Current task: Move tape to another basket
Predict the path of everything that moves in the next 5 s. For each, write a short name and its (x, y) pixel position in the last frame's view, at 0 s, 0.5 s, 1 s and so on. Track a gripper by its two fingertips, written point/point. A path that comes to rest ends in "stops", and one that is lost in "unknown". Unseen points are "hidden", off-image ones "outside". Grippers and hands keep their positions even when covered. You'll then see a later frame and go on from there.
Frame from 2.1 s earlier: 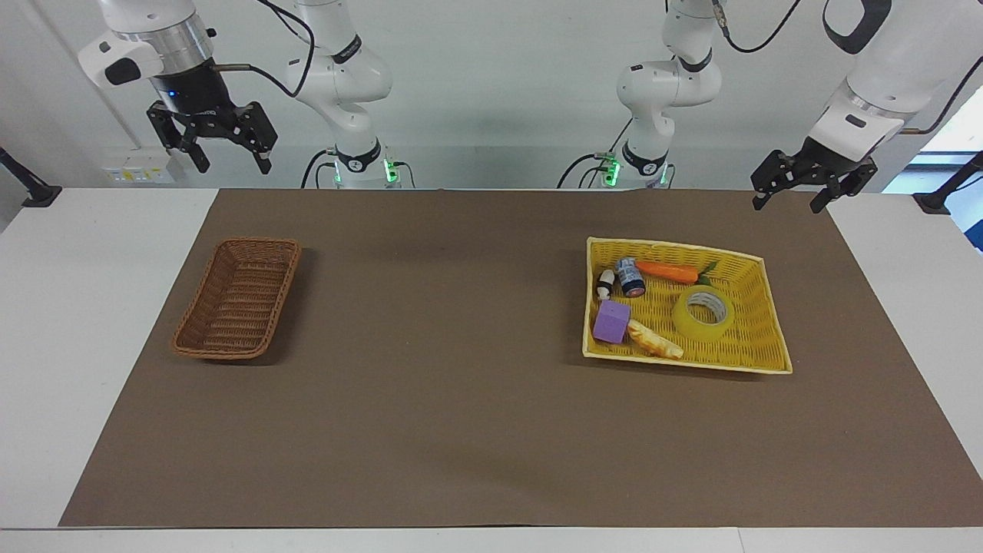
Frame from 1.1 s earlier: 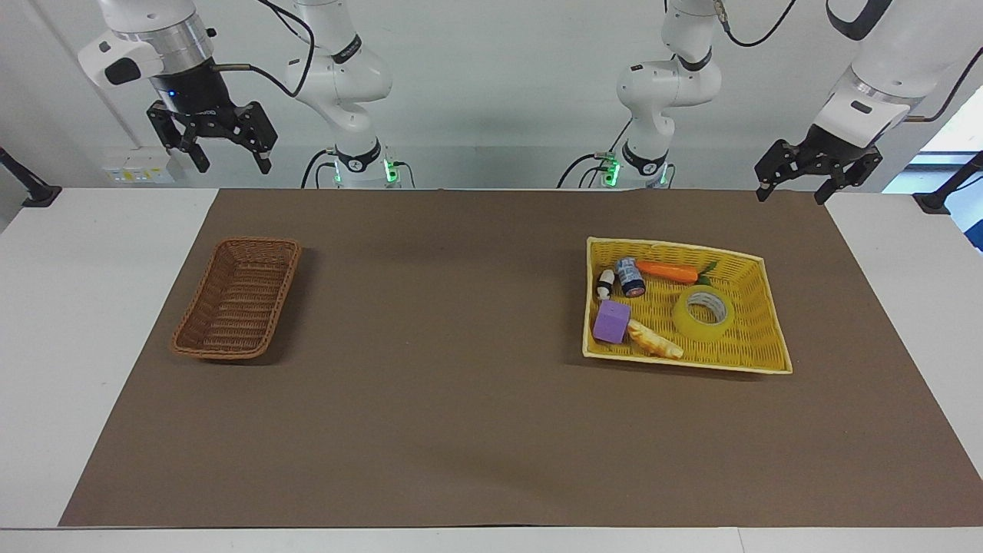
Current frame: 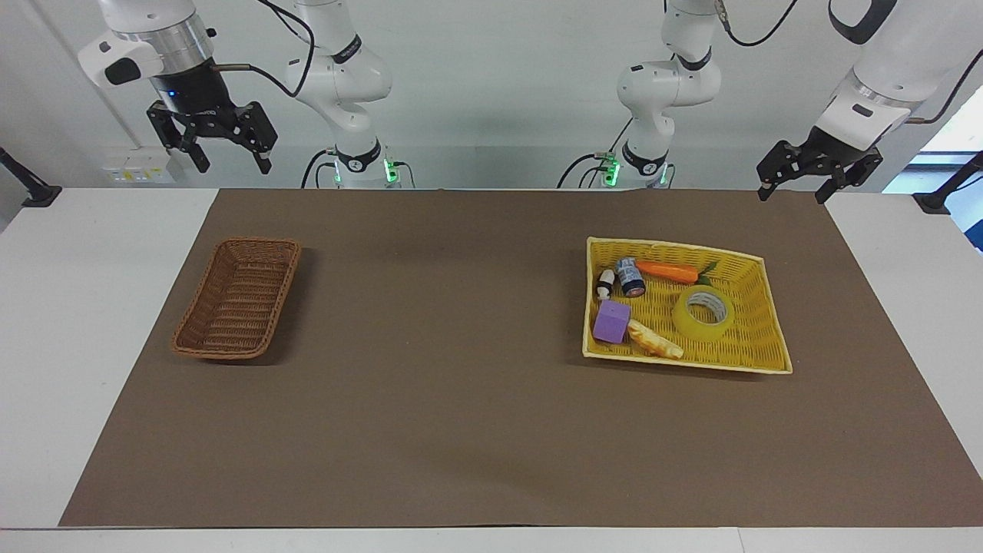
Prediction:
yellow tape roll: (703, 313) (703, 313) (703, 313) (703, 313) (703, 313) (705, 309) (726, 295) (741, 260) (697, 246) (604, 231) (535, 226)
robot's left gripper: (765, 197)/(818, 199) (763, 218)/(814, 223) (741, 263)/(789, 267) (721, 306)/(765, 312) (711, 314)/(735, 317) (720, 315)/(730, 316) (742, 303)/(753, 305) (764, 261)/(775, 262) (712, 250)/(723, 250) (625, 238)/(635, 241) (541, 233)/(550, 237)
robot's right gripper: (208, 168)/(265, 170) (208, 168)/(265, 170) (208, 168)/(265, 170) (208, 168)/(265, 170) (208, 168)/(265, 170) (209, 164)/(265, 166) (211, 160)/(267, 162) (232, 179)/(286, 177) (336, 219)/(385, 212) (428, 245)/(472, 242) (479, 241)/(518, 242)

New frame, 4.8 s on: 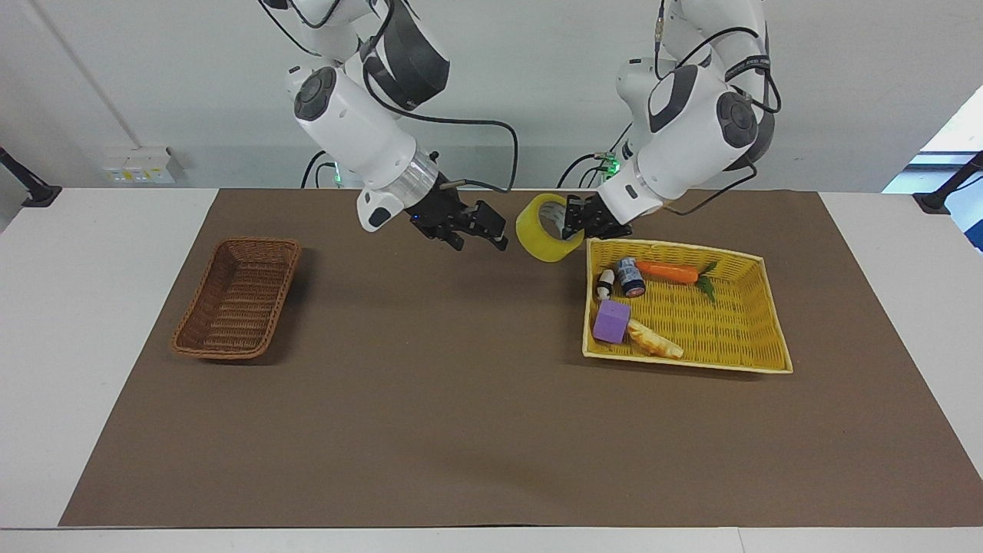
yellow tape roll: (550, 227) (511, 223) (499, 224) (501, 226) (500, 225) (499, 224) (497, 222) (495, 221) (427, 249) (314, 261) (254, 270)
robot's left gripper: (567, 237)/(576, 240) (521, 231)/(529, 235) (510, 232)/(518, 237) (514, 235)/(522, 239) (512, 233)/(520, 238) (511, 232)/(519, 236) (509, 217)/(536, 232) (588, 229)/(617, 242) (682, 249)/(721, 255) (742, 236)/(793, 239) (758, 205)/(812, 207)
robot's right gripper: (462, 246)/(502, 246) (477, 229)/(516, 230) (459, 219)/(496, 215) (460, 215)/(497, 211) (469, 215)/(507, 209) (484, 214)/(504, 213) (490, 216)/(497, 216) (492, 218)/(492, 218) (424, 250)/(424, 250) (301, 262)/(301, 262) (243, 274)/(243, 274)

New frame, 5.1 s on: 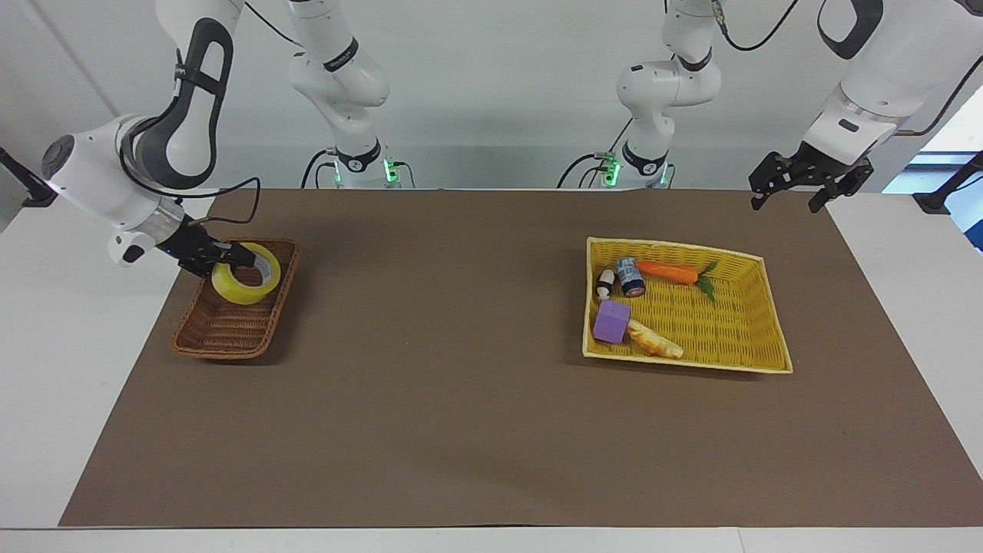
yellow tape roll: (246, 272) (246, 288) (243, 291) (237, 299) (235, 309) stops
robot's right gripper: (242, 276)/(242, 276) (242, 290)/(242, 290) (229, 293)/(250, 288) (205, 302)/(242, 294) (216, 314)/(260, 308) (249, 289)/(297, 295) (229, 207)/(280, 215) (198, 161)/(254, 170) (213, 154)/(268, 162) (215, 154)/(270, 161) (206, 154)/(261, 162)

